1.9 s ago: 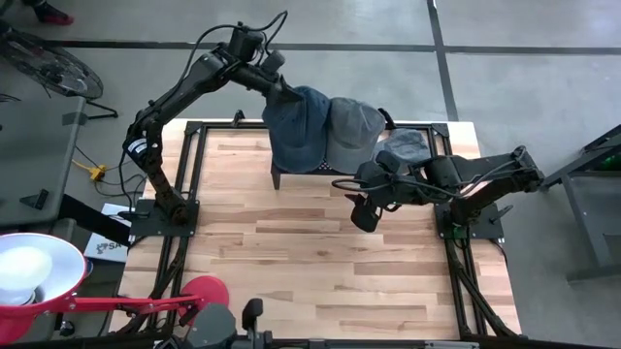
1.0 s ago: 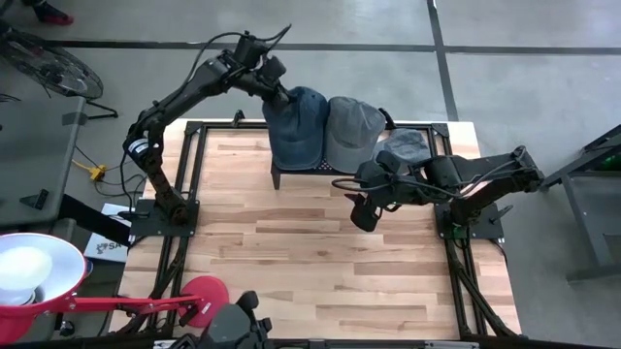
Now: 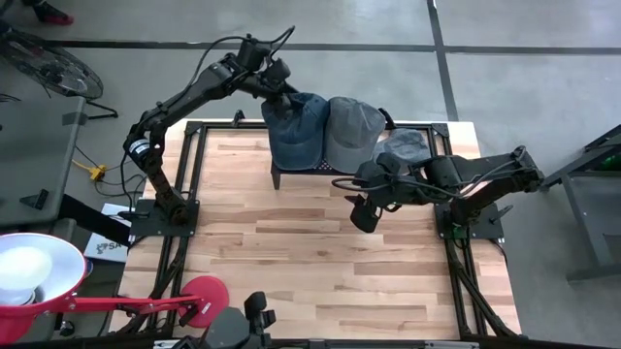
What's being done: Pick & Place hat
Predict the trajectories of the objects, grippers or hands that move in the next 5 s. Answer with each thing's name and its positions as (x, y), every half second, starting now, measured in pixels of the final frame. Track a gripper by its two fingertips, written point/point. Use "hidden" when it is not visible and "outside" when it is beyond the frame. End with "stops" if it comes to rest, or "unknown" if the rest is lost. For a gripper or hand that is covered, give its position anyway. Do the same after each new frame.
robot's left gripper: (299, 96)/(303, 106) (300, 80)/(304, 92) (308, 73)/(311, 87) (314, 81)/(316, 95) (313, 91)/(316, 104) (313, 94)/(316, 107) (309, 103)/(310, 118) (306, 107)/(306, 123) (304, 111)/(303, 127) stops
robot's right gripper: (346, 198)/(353, 185) (348, 198)/(354, 186) (362, 169)/(370, 158) (386, 134)/(399, 125) (420, 124)/(434, 119) (434, 111)/(446, 109) (419, 132)/(430, 133) (419, 145)/(429, 148) (418, 138)/(431, 143) (423, 151)/(436, 156) (415, 158)/(427, 165)

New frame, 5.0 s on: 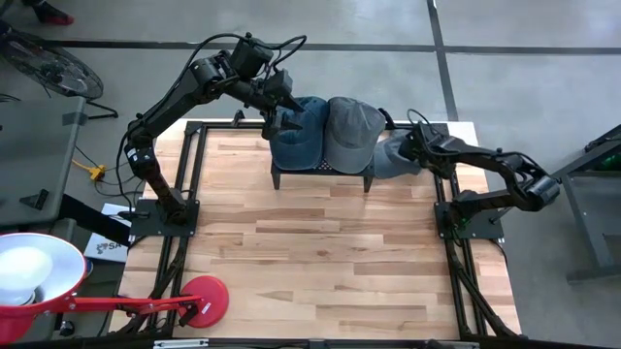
gray baseball cap: (399, 154) (406, 158) (413, 161) (423, 143) (435, 111) (388, 112) (349, 115) (346, 123) (348, 122) stops
robot's left gripper: (302, 113)/(302, 128) (302, 113)/(302, 129) (302, 113)/(302, 129) (303, 115)/(302, 130) (307, 109)/(307, 123) (313, 100)/(314, 114) (311, 95)/(314, 109) (311, 94)/(314, 108) stops
robot's right gripper: (415, 158)/(427, 165) (415, 160)/(419, 163) (417, 156)/(418, 156) (437, 126)/(438, 126) (446, 93)/(446, 93) (404, 80)/(404, 79) (366, 89)/(366, 89) (357, 102)/(357, 102) (363, 98)/(363, 98) (367, 100)/(367, 100) (363, 106)/(363, 106)

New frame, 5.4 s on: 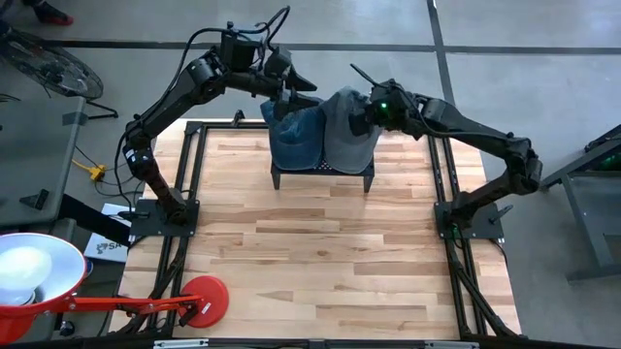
robot's left gripper: (316, 90)/(318, 103) (305, 82)/(306, 97) (296, 81)/(299, 95) (292, 80)/(295, 96) (291, 84)/(295, 100) (303, 131)/(303, 148) (260, 161)/(259, 174) (251, 175)/(251, 186) stops
robot's right gripper: (365, 109)/(365, 109) (361, 111)/(361, 111) (355, 111)/(358, 109) (356, 102)/(363, 96) (376, 118)/(380, 108) (404, 149)/(404, 140) (394, 159)/(394, 152) (377, 170)/(379, 164) (375, 185)/(375, 178) (384, 189)/(385, 182) (390, 185)/(392, 177)

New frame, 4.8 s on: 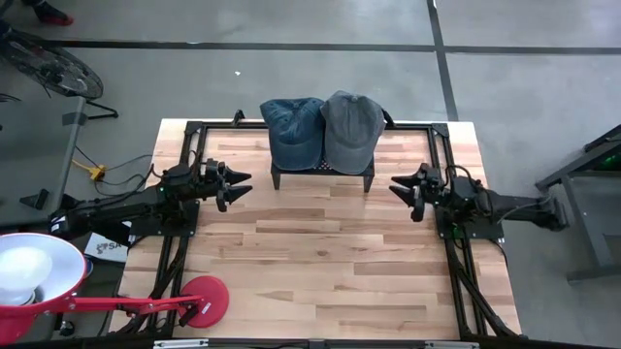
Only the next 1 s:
robot's left gripper: (252, 179)/(253, 189) (252, 187)/(253, 198) (252, 197)/(252, 208)

